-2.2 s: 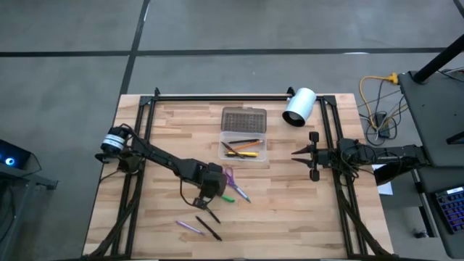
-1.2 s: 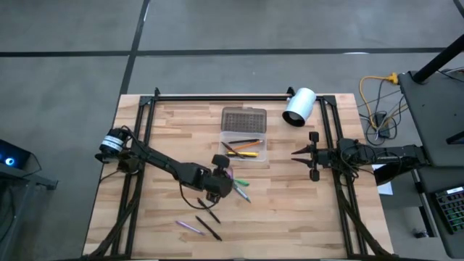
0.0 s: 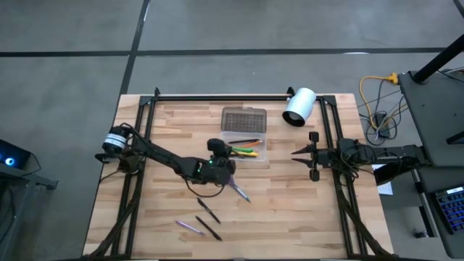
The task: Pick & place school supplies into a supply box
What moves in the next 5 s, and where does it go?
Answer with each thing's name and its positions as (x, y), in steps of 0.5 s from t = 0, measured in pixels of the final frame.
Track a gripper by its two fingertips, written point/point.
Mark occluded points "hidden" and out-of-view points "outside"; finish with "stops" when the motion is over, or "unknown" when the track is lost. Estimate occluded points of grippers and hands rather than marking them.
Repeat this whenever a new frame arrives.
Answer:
robot's left gripper: (231, 148)/(231, 148) (233, 146)/(233, 146) (236, 141)/(236, 142) (236, 139)/(236, 141) (236, 141)/(236, 144) (237, 154)/(237, 156) (238, 168)/(238, 171) (238, 177)/(237, 179) (235, 184)/(234, 187) (227, 208)/(226, 211) (217, 220)/(215, 223)

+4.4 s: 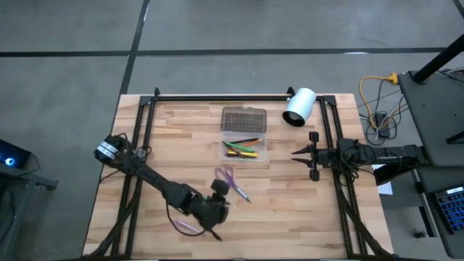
light purple pen: (190, 228) hidden hidden hidden (190, 228) (190, 228) (190, 228) (189, 227) hidden (204, 230) (215, 215)
robot's left gripper: (230, 204)/(229, 207) (219, 216)/(217, 219) (208, 228)/(206, 231) (202, 231)/(200, 234) (196, 228)/(194, 232) (191, 230)/(190, 233) (190, 227)/(189, 231) (190, 225)/(189, 228) (187, 229)/(187, 230) (199, 231)/(199, 231) (214, 212)/(214, 212)

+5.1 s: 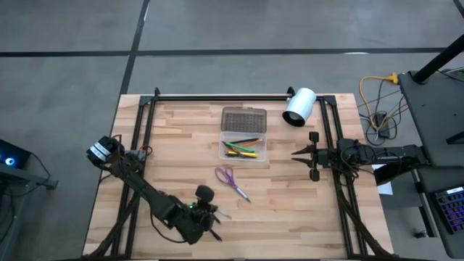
light purple pen: (218, 211) (226, 194) (232, 176) (238, 157) (243, 141) (244, 140) (245, 141) (246, 144) stops
robot's left gripper: (217, 208)/(217, 208) (225, 190)/(225, 191) (234, 174)/(233, 175) (237, 152)/(237, 152) (241, 138)/(241, 139) (243, 139)/(243, 140) (243, 138)/(243, 140) (243, 138)/(243, 139) (244, 136)/(243, 141) (240, 143)/(239, 147) (234, 160)/(233, 164)

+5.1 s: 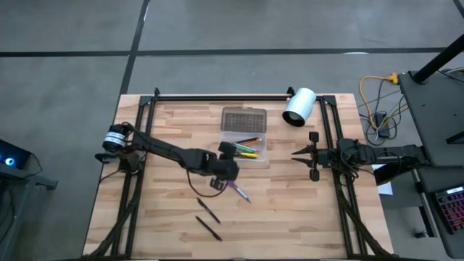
black pen: (209, 210) (209, 210) (209, 210) (209, 210) (209, 210) (209, 210) (209, 209) (211, 207) (219, 198) (230, 190) (237, 178)
robot's left gripper: (233, 163)/(232, 167) (229, 178)/(227, 182) (221, 190)/(219, 194) (212, 206)/(209, 211) (211, 212)/(208, 216) (210, 208)/(207, 212) (208, 207)/(206, 211) (207, 207)/(207, 208) (215, 203)/(214, 203) (229, 188)/(229, 188) (235, 176)/(235, 176)

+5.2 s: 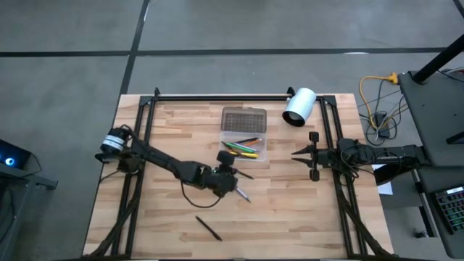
black pen: (238, 172) (242, 157) (244, 146) (246, 143) stops
robot's left gripper: (236, 170)/(236, 170) (240, 156)/(240, 157) (241, 141)/(240, 142) (242, 140)/(242, 141) (242, 139)/(242, 142) (243, 139)/(243, 141) (241, 145)/(241, 148) (237, 163)/(236, 165) (231, 181)/(230, 183) (219, 205)/(218, 207) (210, 223)/(209, 226)

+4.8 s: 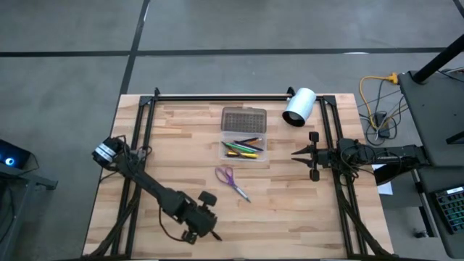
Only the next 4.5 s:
black pen: (209, 228) (209, 228) (209, 228) (209, 227) (210, 227) (210, 227) (215, 224) (220, 215) (228, 197) (237, 173)
robot's left gripper: (211, 221)/(209, 223) (207, 226)/(206, 229) (207, 226)/(206, 228) (208, 225)/(207, 227) (208, 223)/(207, 225) (208, 224)/(208, 225) (213, 222)/(213, 222) (218, 214)/(218, 215) (227, 199)/(227, 199) (235, 173)/(235, 174)

